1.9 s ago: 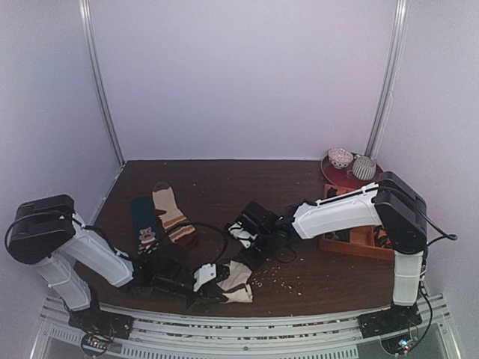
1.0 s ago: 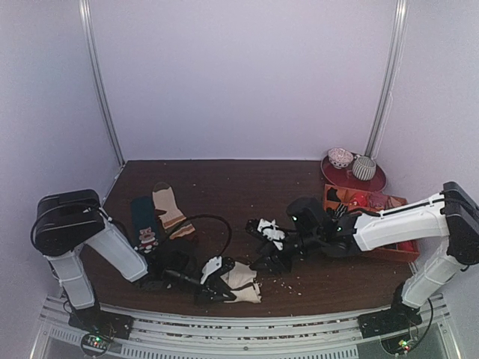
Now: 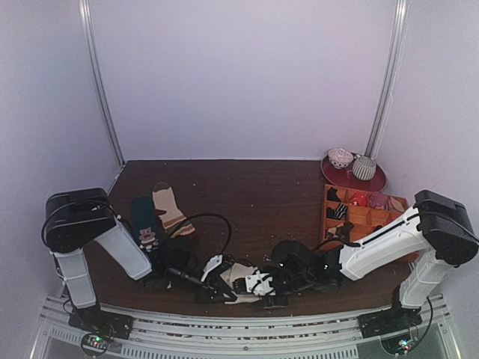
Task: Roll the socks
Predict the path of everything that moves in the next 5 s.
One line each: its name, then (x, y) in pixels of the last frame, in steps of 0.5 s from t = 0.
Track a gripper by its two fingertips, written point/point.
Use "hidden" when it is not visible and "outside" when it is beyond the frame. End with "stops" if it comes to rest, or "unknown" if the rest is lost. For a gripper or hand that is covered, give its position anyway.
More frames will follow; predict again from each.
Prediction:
cream sock: (241, 283) (238, 283) (234, 282) (234, 278) (237, 279) (246, 280) (244, 278) (244, 278) (241, 278) (234, 276) (234, 274)
left gripper: (237, 300)/(234, 295) (233, 299)/(231, 292) (221, 294)/(216, 280) (224, 290)/(218, 270) (230, 296)/(229, 281) (241, 290)/(239, 283) (240, 287)/(237, 283) (239, 287)/(237, 283) (236, 287)/(234, 283) (222, 272)/(219, 262) (221, 286)/(223, 274)
right gripper: (245, 302)/(244, 288) (243, 298)/(241, 289) (238, 292)/(242, 291) (237, 288)/(241, 290) (239, 289)/(242, 291) (246, 290)/(250, 292) (255, 286)/(260, 278) (252, 292)/(252, 280) (245, 290)/(243, 281) (238, 285)/(242, 286) (237, 282)/(241, 284)

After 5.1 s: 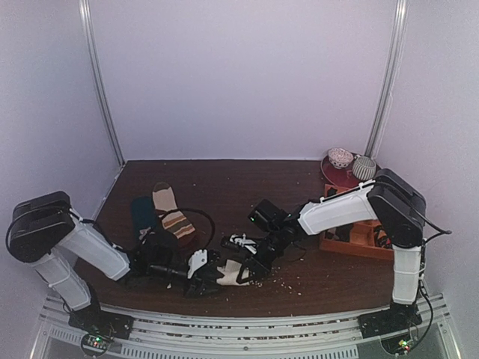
left gripper: (222, 288)/(224, 275) (226, 286)/(229, 271) (225, 284)/(214, 269) (227, 291)/(224, 269) (234, 281)/(231, 272) (237, 278)/(235, 274) (237, 277)/(235, 273) (237, 277)/(235, 273) (232, 273)/(228, 269) (222, 267)/(214, 261) (226, 285)/(224, 263)
right gripper: (237, 281)/(241, 283) (237, 281)/(241, 283) (237, 281)/(241, 283) (237, 281)/(241, 283) (241, 279)/(245, 283) (252, 274)/(257, 279) (252, 278)/(260, 276) (247, 283)/(248, 266) (243, 278)/(246, 270) (240, 272)/(245, 275) (240, 270)/(244, 273)

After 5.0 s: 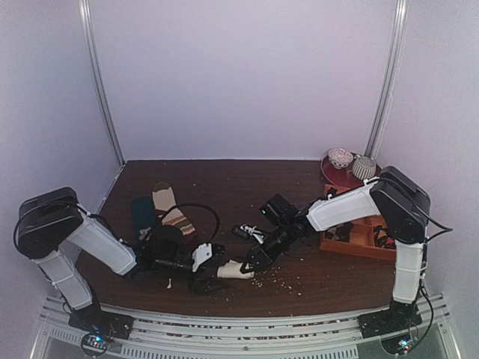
cream sock: (235, 270) (242, 273) (247, 270) (246, 269) (246, 269) (246, 269) (245, 269) (244, 268) stops
left gripper: (225, 286)/(224, 263) (236, 277)/(234, 267) (244, 272)/(241, 266) (244, 271)/(241, 266) (243, 271)/(241, 266) (243, 270)/(241, 266) (243, 271)/(241, 266) (242, 272)/(240, 267) (239, 270)/(235, 265) (237, 274)/(231, 259) (237, 273)/(232, 261)
right gripper: (240, 270)/(244, 273) (245, 273)/(248, 276) (252, 273)/(255, 273) (252, 284)/(253, 271) (250, 279)/(248, 269) (255, 280)/(253, 268) (255, 275)/(256, 267) (251, 273)/(254, 268) (248, 270)/(252, 270) stops

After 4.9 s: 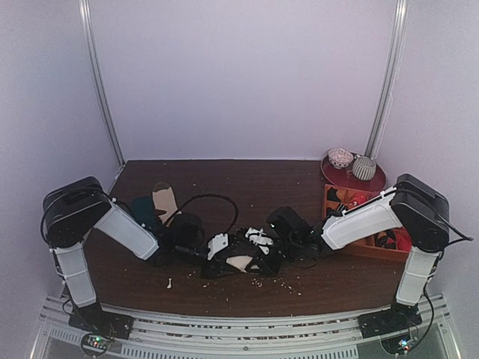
cream sock: (242, 264) (248, 266) (252, 267) stops
left gripper: (235, 273)/(231, 260) (242, 271)/(239, 265) (245, 271)/(242, 267) stops
right gripper: (245, 269)/(251, 272) (252, 272)/(258, 275) (265, 238)/(286, 248) (307, 195)/(318, 214) (290, 216)/(301, 232) (257, 258)/(272, 267) (245, 269)/(265, 276) (249, 263)/(268, 273) (249, 254)/(269, 263) (249, 263)/(266, 271) (249, 271)/(262, 277)

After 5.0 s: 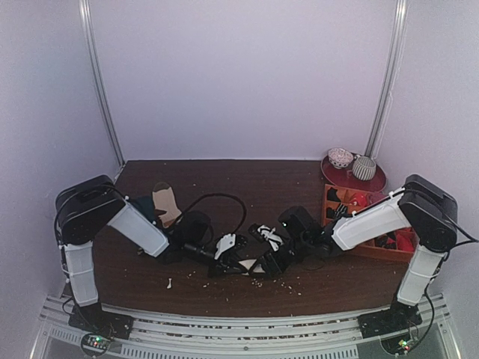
cream sock: (254, 267) (255, 269) (267, 246) (302, 220) (356, 205) (360, 197) (360, 214) stops
left gripper: (248, 271)/(245, 267) (247, 271)/(244, 267) (241, 259)/(232, 253) (231, 238)/(220, 233) (222, 215)/(213, 212) (223, 217)/(214, 214) (222, 221)/(214, 218) (223, 222)/(215, 220) stops
right gripper: (249, 271)/(263, 277) (249, 271)/(259, 275) (263, 247)/(272, 253) (299, 221)/(307, 230) (355, 205)/(359, 217) (359, 199)/(364, 210) (359, 213)/(367, 223) (357, 212)/(365, 222) (355, 212)/(363, 222) (354, 211)/(361, 221) (354, 210)/(360, 219)

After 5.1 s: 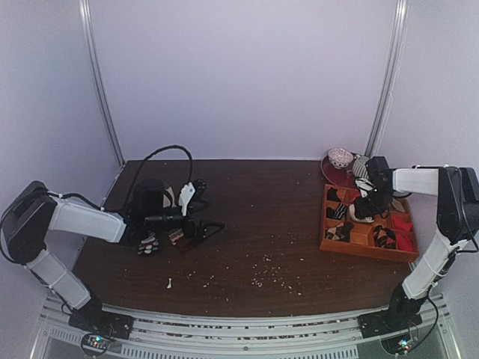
right gripper: (355, 209)/(360, 218) (356, 212)/(361, 221) (353, 212)/(359, 220) (358, 201)/(366, 207) (357, 206)/(365, 212) (356, 210)/(364, 217) (357, 205)/(364, 210) (361, 211)/(369, 215) (363, 216)/(370, 221) (362, 218)/(368, 223) (360, 197)/(369, 204)

